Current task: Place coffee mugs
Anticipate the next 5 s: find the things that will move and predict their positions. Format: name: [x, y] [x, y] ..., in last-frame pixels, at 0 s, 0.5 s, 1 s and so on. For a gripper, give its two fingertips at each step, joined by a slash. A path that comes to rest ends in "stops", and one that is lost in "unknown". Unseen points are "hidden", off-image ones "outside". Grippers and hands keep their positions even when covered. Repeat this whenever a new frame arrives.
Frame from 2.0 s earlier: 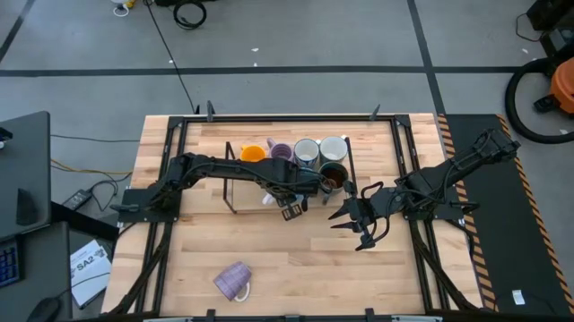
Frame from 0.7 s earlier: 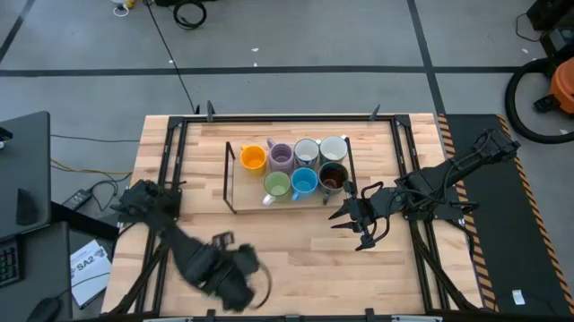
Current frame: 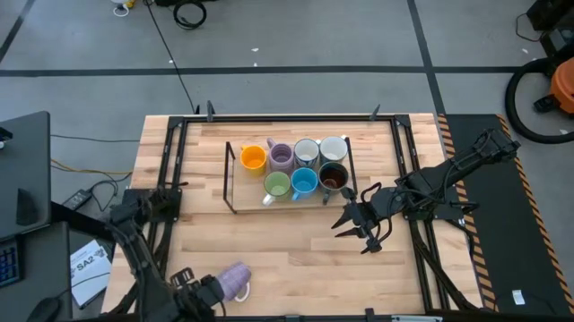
purple mug with white handle: [233, 281] [233, 281] [233, 281] [233, 281] [233, 281] [233, 281] [233, 281] [233, 281] [235, 280] [247, 278] [259, 275]
robot's left gripper: [202, 298]/[208, 312] [209, 290]/[213, 305] [205, 293]/[211, 305] [201, 295]/[209, 307] [199, 298]/[206, 308] [210, 291]/[215, 302] [217, 287]/[222, 298] [219, 285]/[223, 297] [221, 284]/[222, 296] [234, 274]/[235, 285] [243, 265]/[244, 275]

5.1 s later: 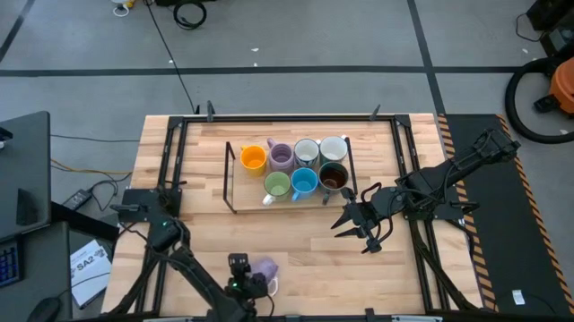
purple mug with white handle: [262, 275] [270, 272] [272, 272] [274, 272] [279, 272] [285, 271] [290, 271] [294, 270] [300, 267] hidden hidden
robot's left gripper: [246, 262]/[247, 272] [253, 261]/[253, 264] [254, 262]/[254, 263] [257, 265]/[257, 265] [263, 267]/[263, 268] [273, 272]/[273, 272] [280, 268]/[280, 268] [292, 268]/[292, 268] [305, 263]/[305, 263] [308, 256]/[308, 256] [308, 256]/[308, 256]
robot's right gripper: [335, 237]/[331, 229] [335, 237]/[331, 229] [335, 237]/[331, 229] [331, 258]/[327, 250] [313, 276]/[310, 268] [304, 274]/[301, 267] [305, 264]/[303, 257] [306, 264]/[304, 257] [307, 263]/[305, 256] [309, 263]/[307, 256] [314, 264]/[312, 257]

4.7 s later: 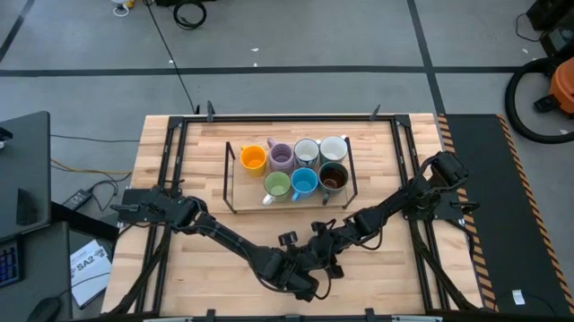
robot's left gripper: [308, 256]/[308, 257] [308, 256]/[308, 256] [310, 252]/[312, 257] [312, 251]/[315, 258] [300, 277]/[304, 284] [291, 295]/[296, 302] [293, 289]/[301, 299] [289, 276]/[300, 286] [294, 273]/[304, 282] [295, 267]/[304, 274] [296, 268]/[300, 272]
robot's right gripper: [311, 264]/[309, 258] [318, 259]/[316, 253] [329, 249]/[326, 242] stops

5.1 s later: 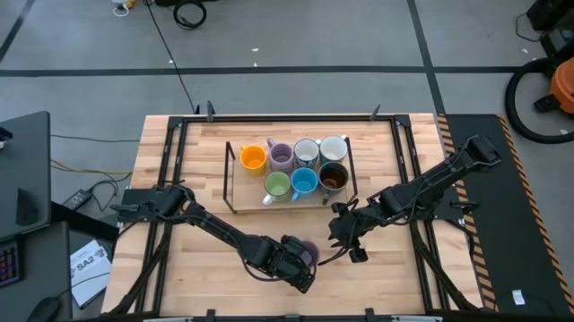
purple mug with white handle: [305, 255] [302, 253] [293, 250] [280, 238] [267, 217] [256, 200] [248, 188] stops
robot's left gripper: [296, 268]/[300, 271] [294, 267]/[297, 270] [283, 264]/[285, 267] [267, 252]/[270, 255] [252, 228]/[254, 231] [237, 205]/[240, 208] [236, 202]/[239, 204] [240, 196]/[243, 198] stops

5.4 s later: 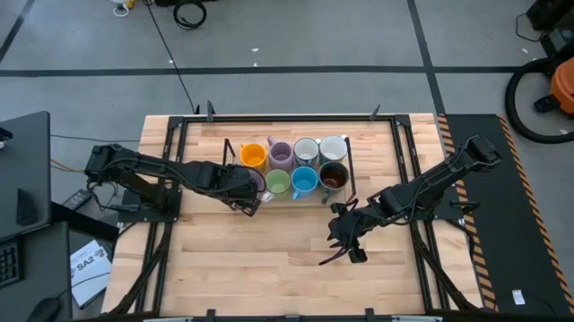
robot's left gripper: [241, 195]/[247, 199] [241, 194]/[248, 199] [241, 194]/[248, 198] [241, 194]/[248, 198] [239, 191]/[251, 197] [237, 190]/[250, 196] [238, 187]/[251, 194] [238, 188]/[251, 194] [241, 189]/[254, 196] [257, 182]/[266, 194] [281, 171]/[285, 190]
robot's right gripper: [330, 248]/[328, 241] [330, 248]/[328, 241] [330, 248]/[328, 241] [330, 248]/[328, 241] [330, 248]/[328, 241] [330, 248]/[328, 241] [330, 248]/[328, 241] [330, 248]/[328, 241] [330, 248]/[328, 241] [330, 248]/[328, 241] [312, 234]/[310, 227]

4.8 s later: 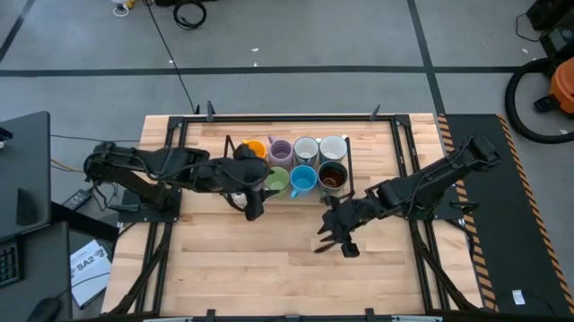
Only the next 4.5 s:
robot's right gripper: [322, 242]/[320, 235] [316, 210]/[313, 202] [374, 172]/[371, 164] [391, 170]/[388, 162] [395, 173]/[392, 165] [390, 178]/[387, 172] [374, 179]/[373, 172] [365, 181]/[364, 174] [360, 175]/[360, 168] [359, 175]/[360, 168]

